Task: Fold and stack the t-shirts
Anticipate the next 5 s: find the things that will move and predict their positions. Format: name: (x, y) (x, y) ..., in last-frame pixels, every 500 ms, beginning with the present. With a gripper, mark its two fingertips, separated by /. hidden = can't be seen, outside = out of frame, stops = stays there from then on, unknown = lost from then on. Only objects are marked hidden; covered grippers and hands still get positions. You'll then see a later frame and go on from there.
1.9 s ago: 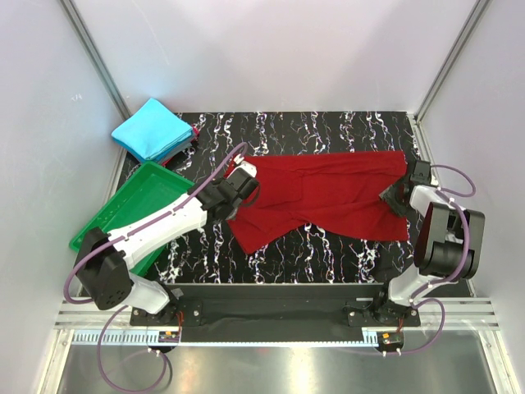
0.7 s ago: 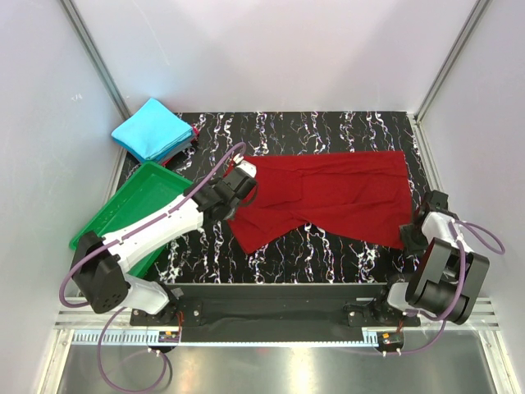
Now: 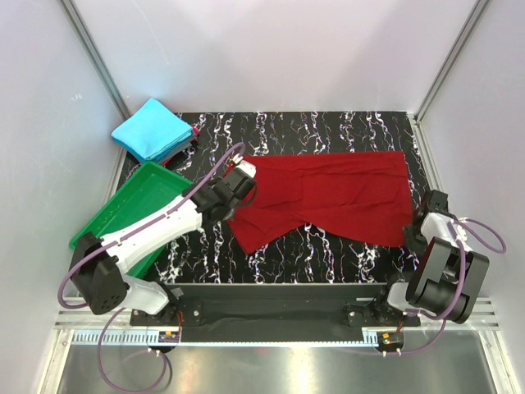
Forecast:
red t-shirt: (319, 196) (317, 193) (318, 190) (318, 188) stops
left gripper: (229, 220)/(232, 218) (226, 209)/(230, 208) (234, 183)/(237, 183) (240, 171)/(244, 171) (242, 163)/(245, 163) (244, 160)/(247, 160) (245, 158)/(248, 158) (245, 157)/(250, 158) (255, 180)/(265, 182) (247, 205)/(257, 208) (238, 210)/(248, 213)
right gripper: (404, 229)/(409, 247) (416, 219)/(418, 226) (415, 195)/(418, 200) (409, 181)/(412, 186) (407, 177)/(410, 182) (406, 173)/(409, 178) (406, 171)/(409, 176) (406, 169)/(411, 177) (401, 181)/(413, 200) (403, 191)/(415, 206) (407, 193)/(418, 207)

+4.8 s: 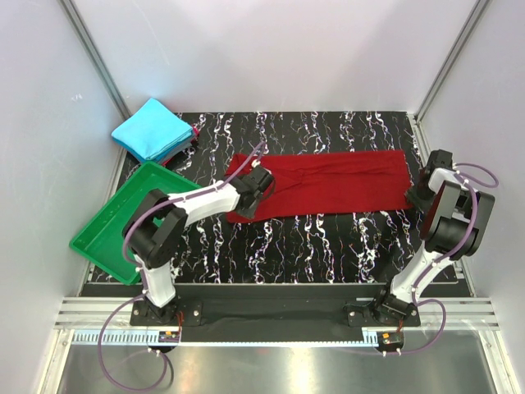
left gripper: (243, 216)/(253, 218) (233, 204)/(243, 206) (214, 194)/(224, 195) (189, 187)/(199, 185) (186, 185)/(195, 183) stops
right gripper: (405, 195)/(417, 208) (408, 192)/(419, 205) (361, 183)/(369, 196) (278, 170)/(283, 180) (253, 168)/(260, 179) (251, 167)/(258, 175) (254, 165)/(259, 171) (257, 163)/(261, 168) (260, 163)/(264, 168) (261, 167)/(266, 172) (262, 174)/(268, 178)

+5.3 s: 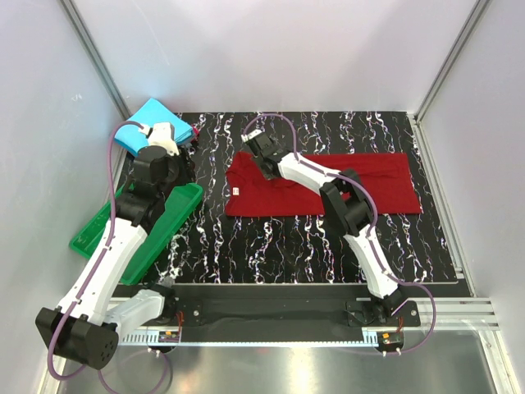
left gripper: (185, 184)/(195, 182) (185, 184)/(195, 182) (185, 183)/(194, 181) (193, 183)/(203, 179) (202, 184)/(211, 173) (204, 183)/(213, 172) (207, 181)/(215, 171) (216, 177)/(225, 169) (230, 174)/(242, 169) (244, 172)/(258, 170) (244, 173)/(257, 172)
right gripper: (266, 176)/(271, 180) (269, 177)/(274, 180) (271, 178)/(275, 181) (273, 178)/(279, 181) (272, 180)/(279, 186) (267, 185)/(275, 194) (272, 189)/(280, 196) (274, 186)/(282, 193) (278, 180)/(285, 185) (281, 173)/(287, 177) (283, 173)/(289, 177)

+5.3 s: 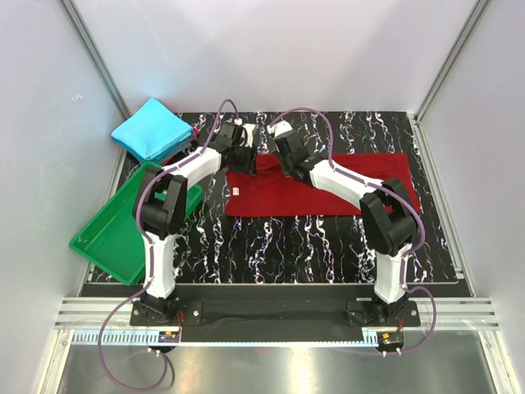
left gripper: (244, 173)/(256, 174) (242, 168)/(255, 166) (242, 166)/(255, 160) (244, 174)/(255, 163) (247, 182)/(257, 167) (247, 181)/(256, 165) (246, 177)/(254, 163) (247, 177)/(255, 163) (248, 175)/(255, 163) (250, 172)/(256, 166) (255, 154)/(259, 150)

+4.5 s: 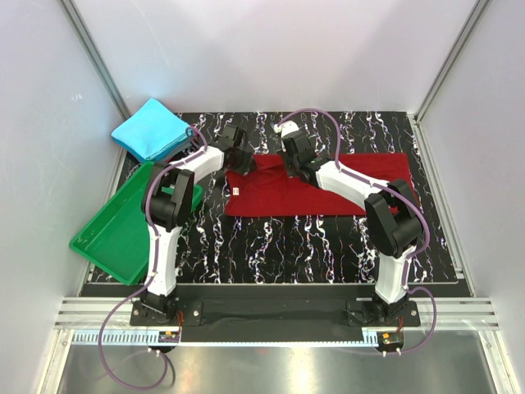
left gripper: (250, 172)/(256, 166) (255, 154)/(259, 150) (259, 143)/(262, 140) (253, 156)/(257, 152) (244, 172)/(249, 168) (236, 179)/(244, 172) (241, 177)/(250, 170) (243, 158)/(253, 152) (235, 141)/(244, 133) (240, 176)/(250, 170) (245, 178)/(256, 173)
right gripper: (288, 175)/(294, 177) (292, 173)/(298, 176) (292, 174)/(298, 177) (295, 180)/(300, 182) (296, 190)/(303, 191) (295, 196)/(302, 197) (295, 199)/(304, 200) (307, 175)/(314, 187) (310, 168)/(317, 185) (308, 175)/(316, 190) (312, 172)/(319, 190)

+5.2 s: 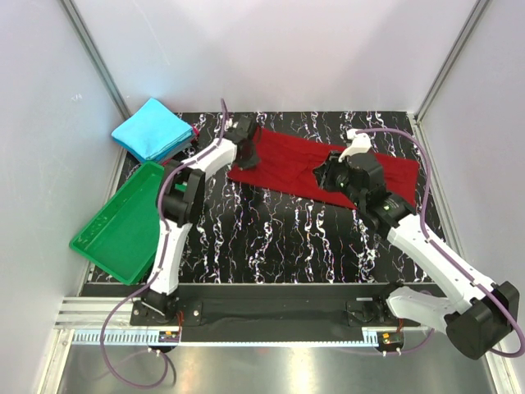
red t-shirt: (323, 172) (323, 168) (323, 166) (322, 171) (305, 190) (303, 192) (302, 192) (298, 194) (284, 199) (279, 201) (279, 201)
left gripper: (246, 169)/(257, 164) (241, 157)/(252, 151) (219, 152)/(231, 146) (213, 170)/(225, 162) (211, 181)/(222, 174) (244, 197)/(255, 192) (281, 216)/(292, 214) (281, 226)/(293, 227) (250, 230)/(262, 229) (231, 231)/(241, 225) (236, 260)/(247, 257)
right gripper: (314, 171)/(321, 189) (331, 176)/(339, 187) (351, 181)/(362, 187) (345, 198)/(361, 203) (290, 218)/(311, 220) (316, 193)/(331, 201) (358, 169)/(367, 182) (348, 187)/(361, 199) (334, 219)/(349, 228) (321, 253)/(336, 261) (322, 263)/(335, 272)

